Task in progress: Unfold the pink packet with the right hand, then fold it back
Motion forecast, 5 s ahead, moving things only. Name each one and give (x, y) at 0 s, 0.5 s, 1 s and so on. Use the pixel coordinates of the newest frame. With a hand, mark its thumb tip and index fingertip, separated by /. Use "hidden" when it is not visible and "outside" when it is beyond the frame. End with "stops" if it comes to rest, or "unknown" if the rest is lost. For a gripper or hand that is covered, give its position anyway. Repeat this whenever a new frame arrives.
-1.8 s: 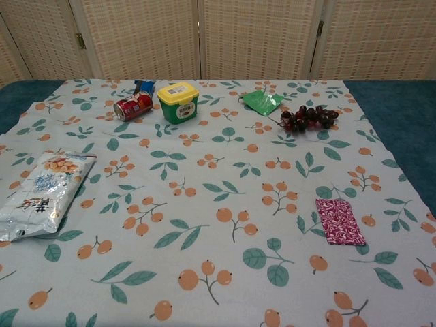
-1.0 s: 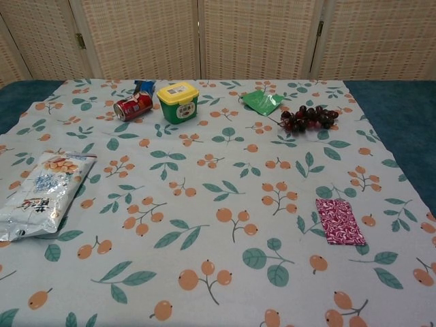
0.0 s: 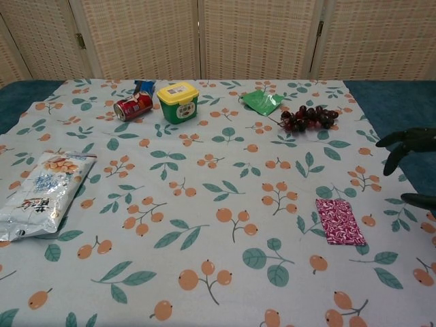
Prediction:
pink patterned card: (340, 221) (340, 221) (340, 221) (341, 221) (343, 219) (343, 219) (343, 219) (343, 219) (342, 210) (341, 203) (341, 201)
right robot hand: (403, 197)/(386, 174) (369, 260)/(357, 232) (360, 262)/(351, 234) (354, 247)/(349, 221) (359, 240)/(353, 213) (370, 258)/(352, 223) (362, 240)/(336, 206) (355, 240)/(327, 205) (348, 232)/(321, 198) (341, 218)/(316, 187) (340, 215)/(315, 185)

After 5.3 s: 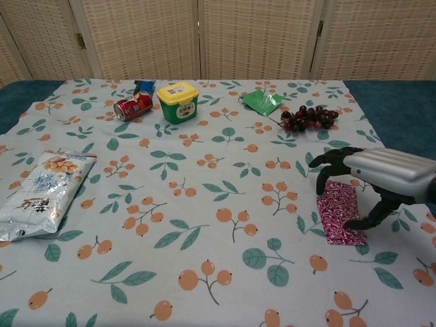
pink patterned card: (341, 201) (339, 193) (337, 178) (337, 174) stops
pink patterned card: (340, 218) (337, 211) (337, 208) (337, 208) (337, 208) (337, 208) (337, 208) (337, 208) (344, 209) (356, 208) (356, 206)
right robot hand: (345, 225)/(320, 193) (342, 213)/(320, 186) (340, 197)/(322, 172) (343, 192)/(322, 166) (351, 231)/(324, 200) (332, 229)/(317, 201) (324, 229)/(320, 206) (332, 228)/(327, 204) (334, 231)/(329, 208) (351, 230)/(346, 206) (343, 224)/(339, 201)

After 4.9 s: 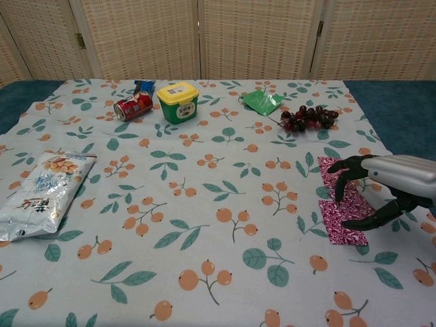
pink patterned card: (354, 205) (365, 208) (384, 213) stops
right robot hand: (343, 224)/(338, 201) (346, 223)/(342, 201) (370, 224)/(365, 201) (368, 230)/(364, 206) (371, 226)/(368, 202) (367, 238)/(351, 196) (360, 244)/(347, 199) (355, 245)/(343, 201) (353, 245)/(341, 200) stops

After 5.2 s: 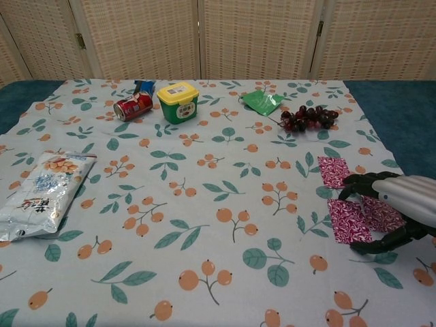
pink patterned card: (349, 222) (347, 220) (343, 185) (342, 168) (336, 168) (334, 167) (334, 172) stops
right robot hand: (351, 245)/(340, 199) (351, 241)/(341, 198) (348, 203)/(340, 165) (345, 182)/(339, 150) (338, 181)/(333, 151) (337, 182)/(330, 149) (341, 185)/(331, 151) (356, 192)/(343, 154) (379, 218)/(364, 177) (386, 232)/(372, 190) (384, 234)/(371, 191)

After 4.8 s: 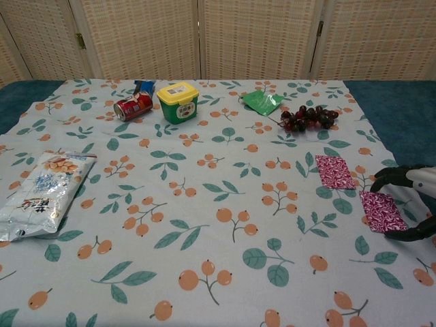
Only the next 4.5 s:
pink patterned card: (384, 213) (383, 213) (379, 201) (354, 168) (336, 169) (333, 169) (335, 170) (338, 172) stops
right robot hand: (386, 234)/(371, 191) (383, 234)/(371, 191) (383, 222)/(369, 180) (358, 185)/(349, 149) (338, 185)/(332, 153) (333, 184)/(327, 152) (337, 185)/(329, 152) (341, 187)/(330, 151) (373, 166)/(354, 118) outside

